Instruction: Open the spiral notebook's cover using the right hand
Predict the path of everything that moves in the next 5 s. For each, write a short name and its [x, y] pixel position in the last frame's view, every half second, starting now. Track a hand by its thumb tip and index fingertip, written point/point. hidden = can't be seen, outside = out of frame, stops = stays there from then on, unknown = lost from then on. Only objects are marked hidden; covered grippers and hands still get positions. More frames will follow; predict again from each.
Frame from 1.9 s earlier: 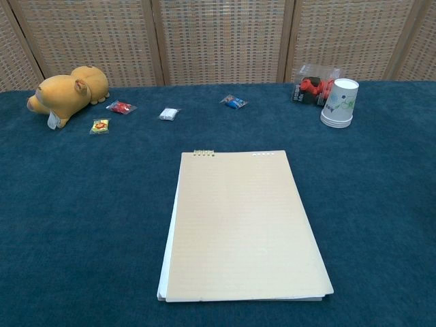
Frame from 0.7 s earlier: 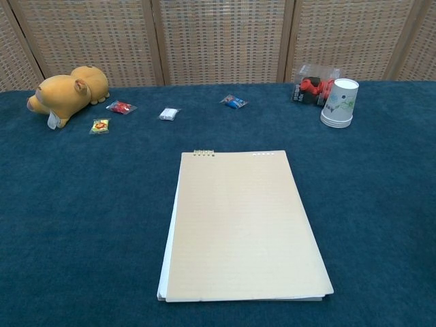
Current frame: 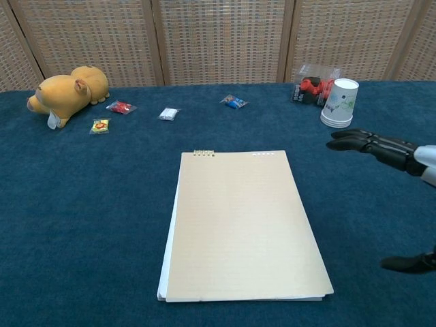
spiral notebook with beige cover: [240, 226] [240, 226] [240, 226] [240, 226] [240, 226] [240, 226] [240, 226] [240, 226] [240, 224] [235, 210] [231, 197]
right robot hand: [381, 263]/[326, 145] [344, 277]/[300, 170] [324, 286]/[283, 176] [311, 292]/[272, 186] [305, 295]/[270, 189] [295, 300]/[262, 196] [286, 301]/[255, 198] [278, 303]/[250, 200] [271, 298]/[245, 202] [265, 273]/[246, 197] [261, 244]/[246, 178]

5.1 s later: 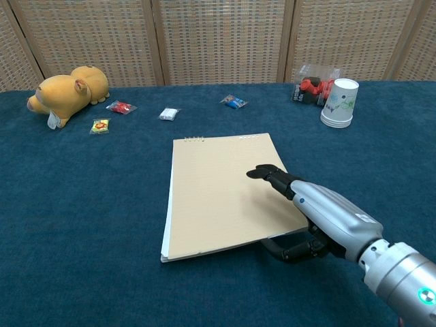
spiral notebook with beige cover: [230, 194] [230, 194] [230, 194] [230, 194] [229, 193] [230, 190] [238, 190] [252, 209] [258, 236] [260, 252] [267, 255]
right robot hand: [260, 238]/[247, 174] [262, 214]/[244, 160] [258, 214]/[241, 152] [253, 199]/[234, 137] [243, 178]/[228, 143] [250, 153]/[245, 142] [275, 156]/[270, 139] [297, 179]/[291, 162] [298, 210]/[288, 193] [306, 237]/[292, 219] [325, 238]/[311, 220]

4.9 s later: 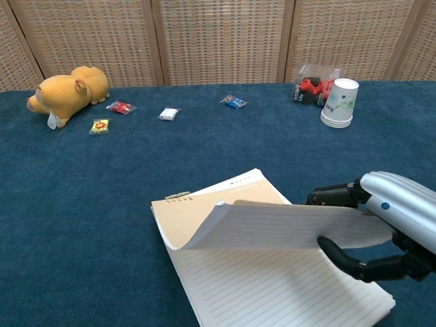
spiral notebook with beige cover: [264, 255] [278, 255] [296, 257] [309, 264] [311, 261] [307, 228] [289, 194] [267, 182] [252, 186] [247, 196] [248, 220]
right robot hand: [320, 238]/[306, 221] [345, 235]/[332, 215] [373, 238]/[360, 216] [391, 258]/[377, 236] [390, 249]/[375, 226] [358, 177]/[345, 153] [316, 99]/[307, 73] [268, 59]/[260, 36] [230, 50]/[217, 29] [216, 80]/[193, 30] [223, 86]/[193, 18]

